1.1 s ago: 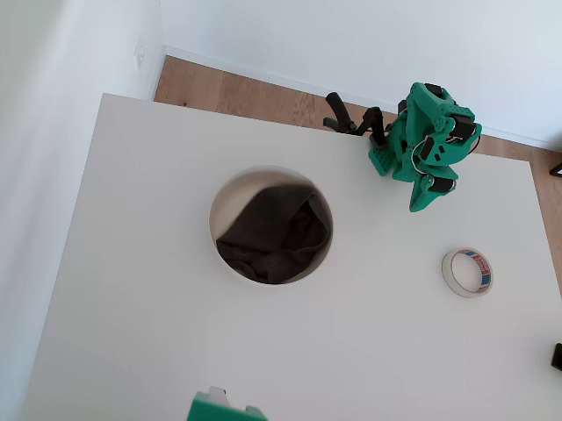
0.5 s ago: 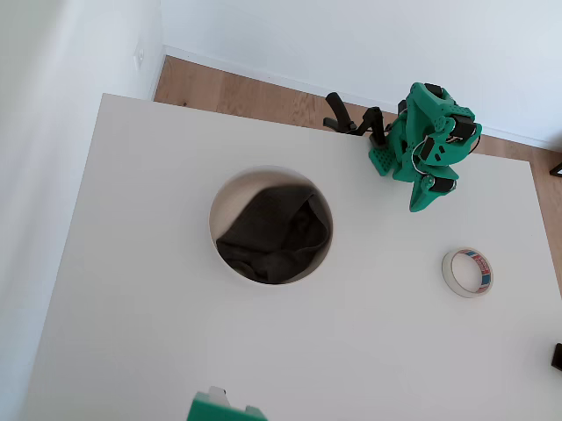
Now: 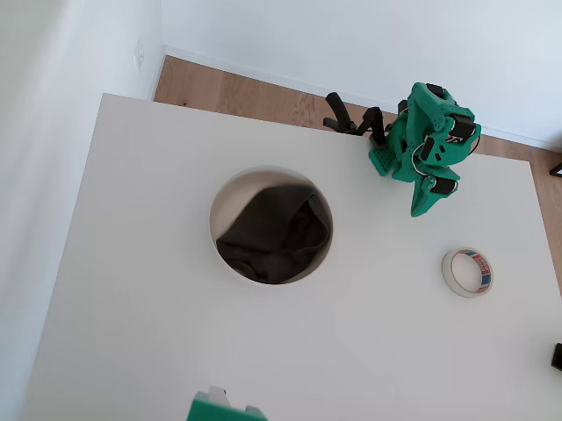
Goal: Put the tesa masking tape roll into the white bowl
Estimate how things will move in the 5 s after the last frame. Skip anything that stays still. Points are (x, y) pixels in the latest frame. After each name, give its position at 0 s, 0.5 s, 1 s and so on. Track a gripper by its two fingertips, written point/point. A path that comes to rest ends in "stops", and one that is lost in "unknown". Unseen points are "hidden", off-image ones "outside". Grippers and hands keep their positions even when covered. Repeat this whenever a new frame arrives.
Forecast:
masking tape roll: (467, 272) (467, 272) (467, 272) (467, 272) (467, 272) (470, 270) (481, 258) (494, 258) (447, 239) (352, 208) (278, 228)
gripper: (413, 217)/(413, 217) (439, 241)/(439, 241) (464, 246)/(476, 261) (459, 245)/(466, 258) (460, 244)/(467, 256) (462, 242)/(467, 251) (467, 237)/(469, 240) (474, 239)/(476, 242) (476, 228)/(478, 230) (351, 205)/(350, 204) (293, 221)/(291, 221)

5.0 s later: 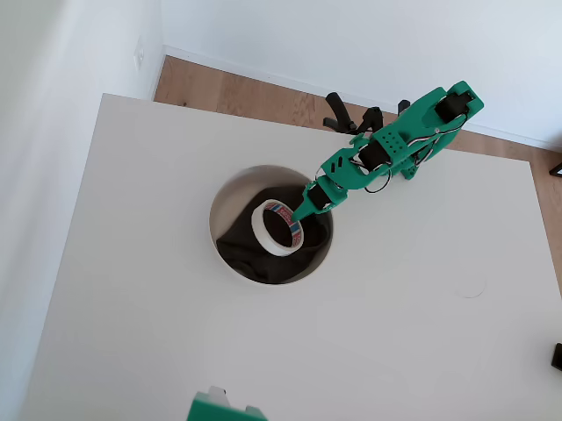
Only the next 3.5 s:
masking tape roll: (278, 228) (258, 233) stops
gripper: (293, 221)/(291, 221) (284, 218)/(272, 220) (320, 220)/(319, 220) (442, 220)/(442, 220) (431, 213)/(431, 213) (416, 213)/(416, 213) (411, 212)/(411, 212) (410, 212)/(410, 212)

